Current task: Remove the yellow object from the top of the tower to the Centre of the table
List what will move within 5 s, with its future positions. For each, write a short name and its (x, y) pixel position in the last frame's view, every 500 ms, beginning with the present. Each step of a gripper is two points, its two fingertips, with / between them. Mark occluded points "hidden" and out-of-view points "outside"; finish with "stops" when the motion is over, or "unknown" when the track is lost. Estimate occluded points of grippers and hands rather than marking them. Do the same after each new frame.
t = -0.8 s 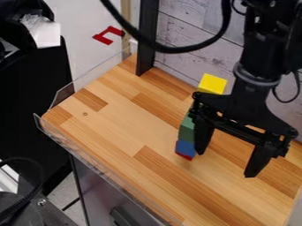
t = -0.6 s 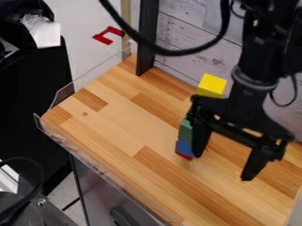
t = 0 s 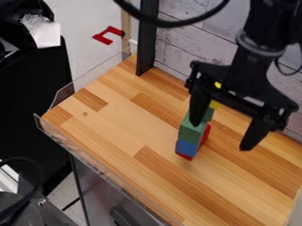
yellow cube: (211, 91) (211, 91) (211, 91) (211, 91) (211, 91) (211, 91) (221, 94) (246, 128) (269, 173) (259, 193) (249, 196)
black robot gripper: (194, 125)/(245, 149) (191, 103)/(240, 125) (188, 99)/(237, 118) (187, 97)/(233, 111) (189, 100)/(228, 112) (192, 100)/(225, 109) (201, 102)/(235, 113) (224, 135)/(259, 149) (248, 178)/(282, 194) (239, 198)/(271, 213) (230, 201)/(260, 214)

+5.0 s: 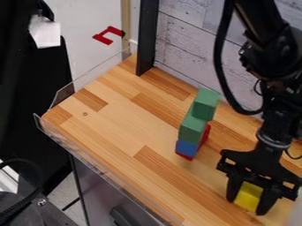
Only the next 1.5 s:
yellow cube: (249, 196) (244, 191) (239, 185) (234, 180)
black robot gripper: (230, 201)/(260, 214) (228, 183)/(264, 198) (226, 166)/(268, 182) (223, 148)/(272, 166)

